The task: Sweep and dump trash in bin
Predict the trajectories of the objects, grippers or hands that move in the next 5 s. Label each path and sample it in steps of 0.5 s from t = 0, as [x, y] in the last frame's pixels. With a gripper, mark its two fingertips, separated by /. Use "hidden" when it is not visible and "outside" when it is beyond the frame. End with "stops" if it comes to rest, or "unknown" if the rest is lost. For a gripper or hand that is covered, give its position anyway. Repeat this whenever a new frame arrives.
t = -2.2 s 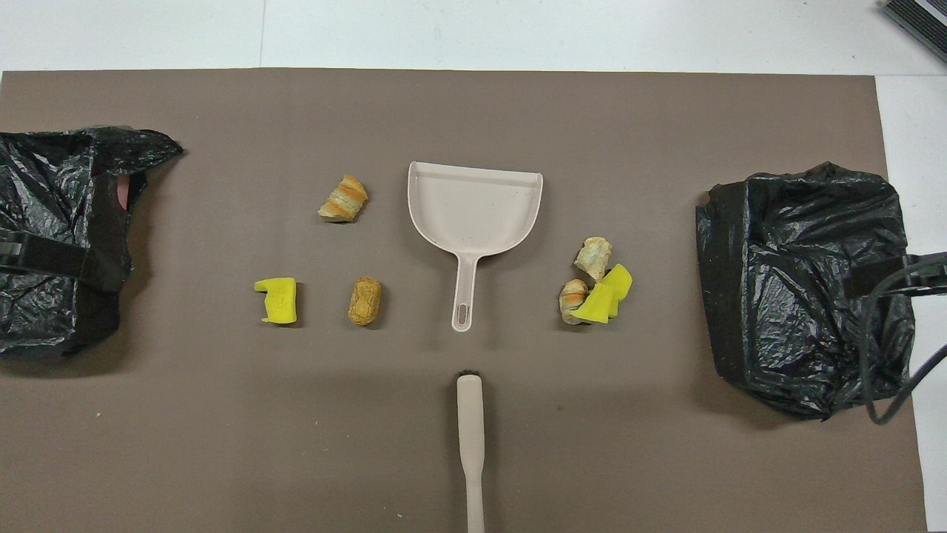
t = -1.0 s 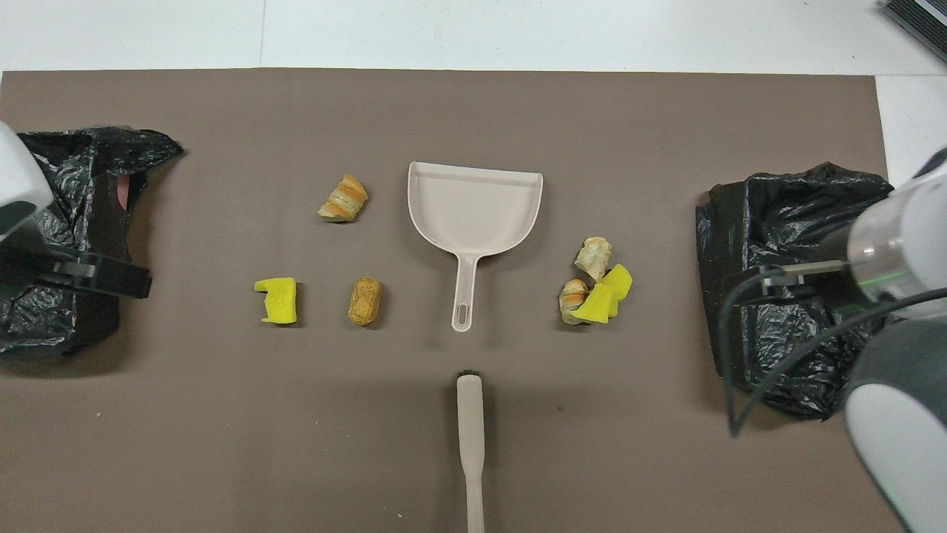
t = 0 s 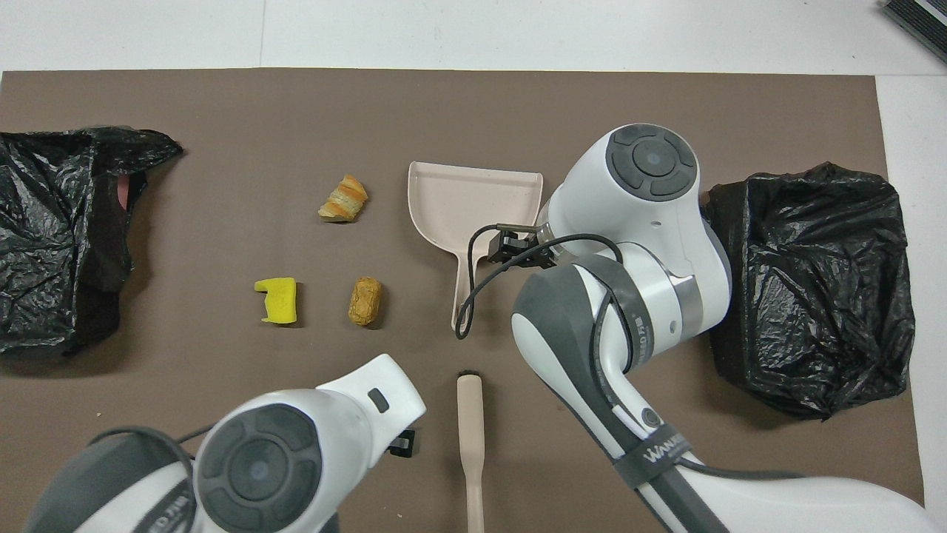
beige dustpan: [473, 221] [473, 221] [473, 221] [472, 222] [465, 224] [462, 238] [470, 295] [466, 311] [464, 315] stops
beige hand brush: [472, 456] [472, 456] [472, 456] [471, 456] [416, 422] [339, 380] [229, 338] [211, 335] [284, 343] [373, 351] [383, 338]
brown bread roll: [364, 301] [364, 301] [364, 301] [364, 301] [364, 301] [364, 301] [364, 301] [364, 301] [395, 302] [433, 303] [441, 303]
yellow notched sponge piece: [277, 299] [277, 299] [277, 299] [277, 299] [277, 299] [277, 299] [277, 299] [277, 299] [340, 313] [418, 331] [429, 335]
robot's left gripper: [418, 441]/[350, 433] [473, 482]/[413, 478] [490, 509]/[442, 506] [475, 509]/[460, 508] [423, 481]/[407, 480] [310, 410]/[292, 410] [222, 376]/[205, 379] [229, 376]/[213, 378] [315, 380]/[299, 379] [390, 399]/[374, 396] [341, 334]/[326, 331]
robot's right gripper: [551, 268]/[493, 258] [498, 268]/[443, 260] [495, 289]/[441, 287] [478, 292]/[457, 291] [483, 285]/[465, 289] [570, 284]/[557, 297] [555, 314]/[547, 331] [537, 329]/[531, 346] [534, 335]/[528, 352] stops

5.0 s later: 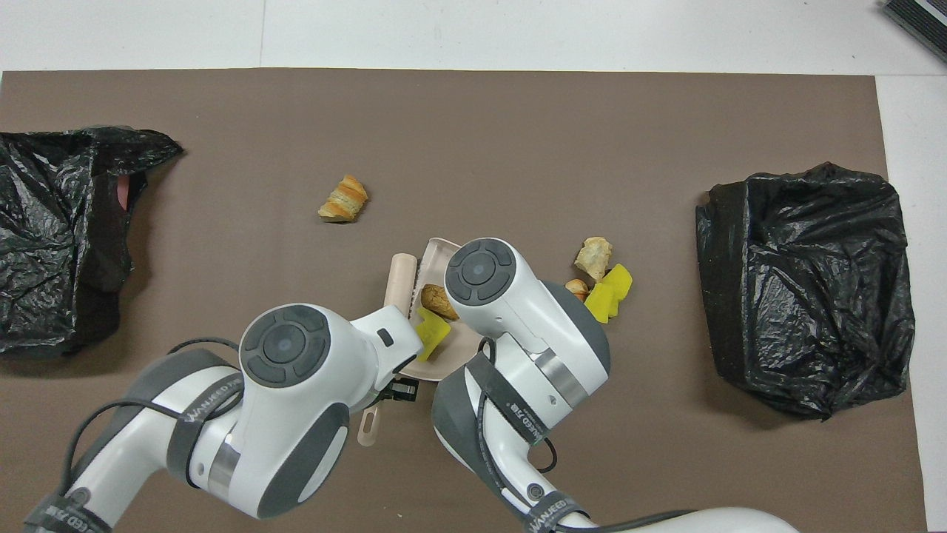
beige dustpan: [463, 318] [463, 318] [463, 318] [463, 319] [465, 321] [465, 321] [475, 308] [547, 275] [705, 265] [867, 288] [870, 310]
beige hand brush: [388, 345] [322, 261] [273, 194] [290, 208] [394, 312] [372, 322] [329, 338] [329, 380] [376, 436] [415, 466] [420, 465]
striped croissant piece: [343, 200] [343, 200] [343, 200] [356, 212] [443, 302] [443, 298] [454, 283] [526, 249] [676, 239] [826, 266] [825, 293]
brown bread roll: [441, 303] [441, 303] [442, 303] [446, 307] [471, 329] [473, 329] [486, 315] [562, 282] [720, 272] [881, 290] [877, 306]
yellow notched sponge piece: [429, 335] [426, 336] [426, 338] [427, 339] [434, 352] [438, 352] [449, 339] [520, 310] [680, 307] [846, 331] [851, 350]
robot's left gripper: [351, 343]/[335, 340] [264, 250]/[249, 243] [252, 237]/[241, 228] [300, 282]/[290, 271] [368, 355]/[358, 345] [353, 366]/[339, 359] [310, 378]/[292, 374] [334, 424]/[316, 423] [394, 501]/[378, 501] [428, 520]/[413, 522] [434, 521]/[417, 523]
robot's right gripper: [535, 337]/[529, 354] [536, 338]/[529, 355] [536, 339]/[530, 356] [538, 341]/[531, 358] [540, 344]/[533, 361] [540, 344]/[534, 361] [544, 340]/[538, 357] [630, 304]/[622, 323] [825, 290]/[820, 311] outside outside

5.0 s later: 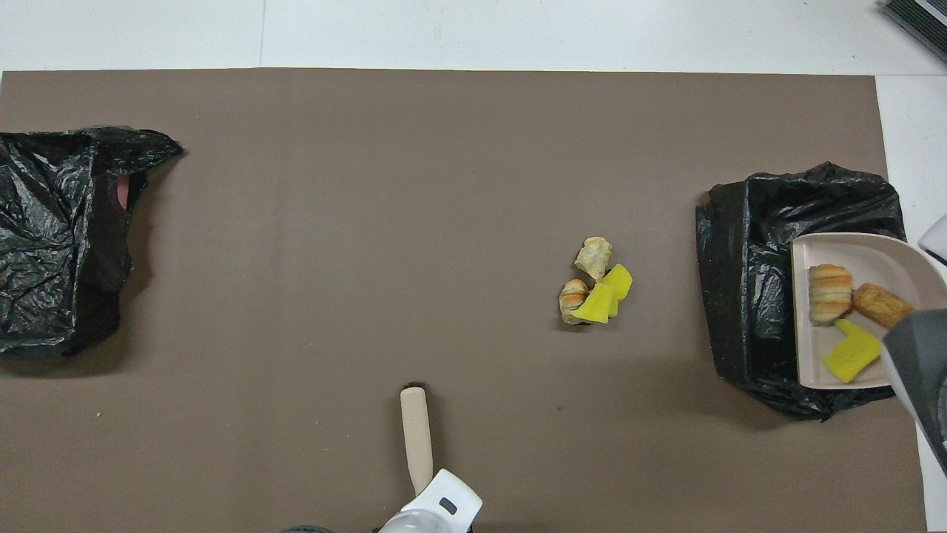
beige dustpan: [870, 311] [867, 304] [876, 295] [879, 280] [878, 271] [830, 280] [717, 254] [579, 237] [465, 228] [418, 222] [413, 227]
striped croissant piece: [830, 293] [766, 292] [765, 292] [765, 292] [765, 292] hidden hidden hidden [765, 292] stops
brown bread roll: [883, 306] [803, 304] [796, 320] hidden hidden hidden hidden hidden [799, 321] stops
yellow notched sponge piece: [852, 351] [836, 345] [825, 334] [797, 312] [793, 309] hidden hidden hidden [780, 352] stops
robot's left gripper: [434, 521]/[418, 523] [455, 505]/[403, 509] [369, 389]/[305, 385] [261, 274]/[190, 263] [143, 242]/[56, 230] [103, 243]/[12, 229] [100, 246]/[9, 230] [94, 245]/[3, 231] [103, 246]/[12, 231] stops
robot's right gripper: outside outside outside outside outside outside [820, 331]/[798, 349] [593, 335]/[571, 340] [455, 306]/[436, 306] [425, 306]/[406, 306] [419, 303]/[400, 303]

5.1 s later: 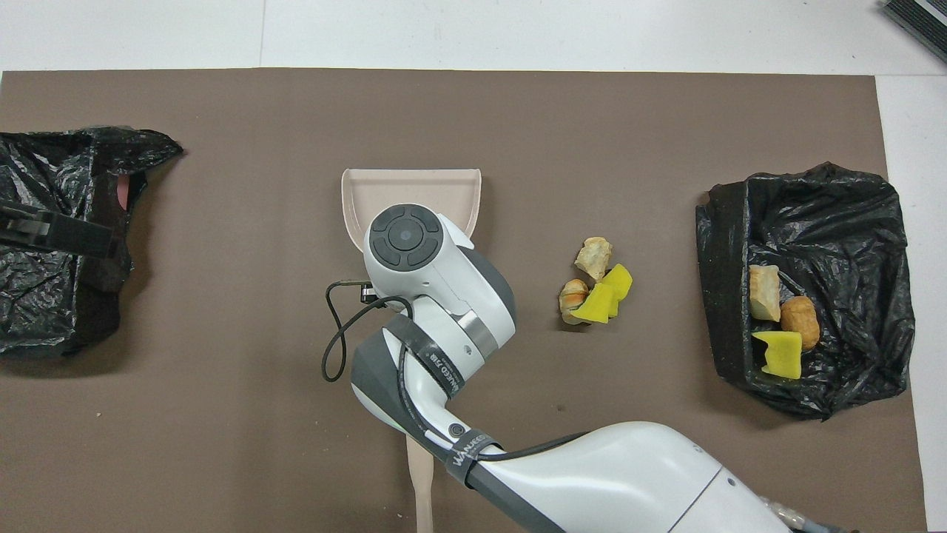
beige dustpan: [411, 228] [411, 234] [411, 234] [411, 234] [411, 234] [411, 234] [411, 234] [418, 225] [420, 230] [436, 263] [462, 300]
beige hand brush: [420, 463] [420, 463] [420, 463] [420, 463] [420, 463] [420, 463] [422, 465] [425, 458] [480, 433] [584, 375] [671, 310]
robot's left gripper: [109, 241]/[20, 225] [140, 219]/[57, 202] [237, 203]/[163, 189] [372, 256]/[310, 245] [433, 295]/[377, 286] [426, 295]/[389, 290] [423, 297]/[390, 294] [406, 291]/[388, 287] [360, 294]/[348, 279] [366, 310]/[361, 291] [392, 327]/[389, 308]
robot's right gripper: [420, 305]/[401, 305] [432, 304]/[390, 306] [448, 363]/[386, 370] [451, 489]/[391, 507] [458, 502]/[403, 520] [456, 506]/[409, 522] [444, 509]/[424, 515] [446, 500]/[430, 505] [539, 454]/[522, 458] [659, 369]/[643, 374] [695, 323]/[679, 329]

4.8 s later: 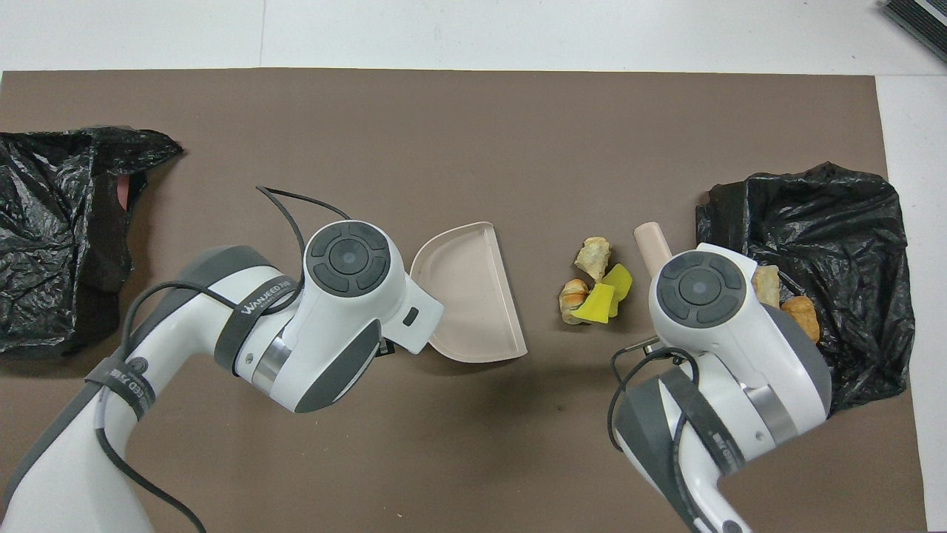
beige dustpan: [457, 298] [470, 304] [469, 311] [467, 311] [466, 311] [466, 311] [476, 337] [468, 343] [414, 324] [378, 313] [204, 297]
beige hand brush: [673, 314] [667, 305] [613, 320] [528, 341] [532, 339] [597, 325] [590, 350] [537, 367] [554, 377] [538, 391] [456, 441]
pale bread chunk: [593, 258] [593, 258] [564, 268] [485, 289] [466, 288] [468, 286] [483, 306] [475, 313] [433, 293] [401, 282] [228, 263]
orange-striped bread piece: [573, 301] [573, 301] [547, 313] [478, 327] [456, 332] [456, 334] [467, 354] [459, 364] [407, 349] [369, 338] [197, 325]
yellow-green sponge piece: [595, 305] [595, 305] [564, 315] [464, 310] [437, 309] [442, 310] [459, 335] [448, 337] [395, 314] [360, 303] [184, 291]
yellow-green sponge piece: [616, 284] [616, 284] [595, 298] hidden hidden [573, 323] [549, 333] [490, 373] [436, 356] [403, 347] [235, 334]
robot's left gripper: [383, 324]/[380, 305] [396, 336]/[391, 317] [390, 345]/[385, 327] [389, 345]/[383, 327] [388, 344]/[383, 326] [390, 347]/[385, 329] [399, 370]/[395, 351] [393, 373]/[389, 353] [333, 336]/[333, 316] [190, 308]/[190, 286] [22, 325]/[19, 303]
robot's right gripper: [702, 331]/[686, 337] [682, 323]/[667, 329] [619, 351]/[605, 356] [534, 378]/[520, 381] [567, 370]/[552, 375] [675, 346]/[660, 351] [589, 384]/[576, 390] [557, 395]/[543, 399] [570, 413]/[554, 414] [489, 473]/[472, 474] [461, 484]/[445, 485]

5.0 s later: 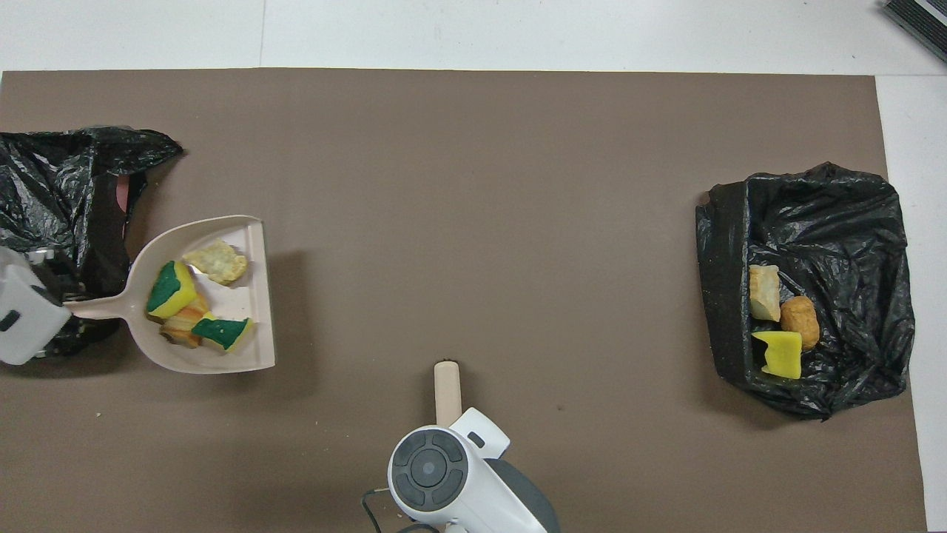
beige dustpan: [192, 296] [44, 270] hidden hidden hidden [47, 261] [210, 240] [350, 221] [416, 214] [434, 212] [442, 220]
pale bread chunk: [216, 262] [49, 241] hidden [3, 298] [3, 298] hidden hidden [3, 298] stops
orange-striped bread piece: [185, 324] hidden hidden [43, 252] [43, 252] hidden hidden [43, 252] stops
yellow-green sponge piece: [172, 290] hidden hidden [6, 269] [6, 269] hidden hidden [6, 269] stops
yellow-green sponge piece: [223, 333] [63, 309] hidden [44, 302] [44, 302] hidden [44, 302] stops
robot's left gripper: [11, 325]/[7, 303] outside outside outside outside outside [120, 294]/[106, 276] [319, 288]/[299, 280] [415, 283]/[395, 281] [439, 274]/[419, 273] [448, 276]/[427, 275]
robot's right gripper: [460, 483]/[445, 484] [468, 478]/[438, 480] [485, 449]/[429, 451] [563, 326]/[506, 328] [701, 250]/[638, 253] [853, 243]/[777, 242] [943, 281]/[859, 280] [935, 278]/[850, 278] stops

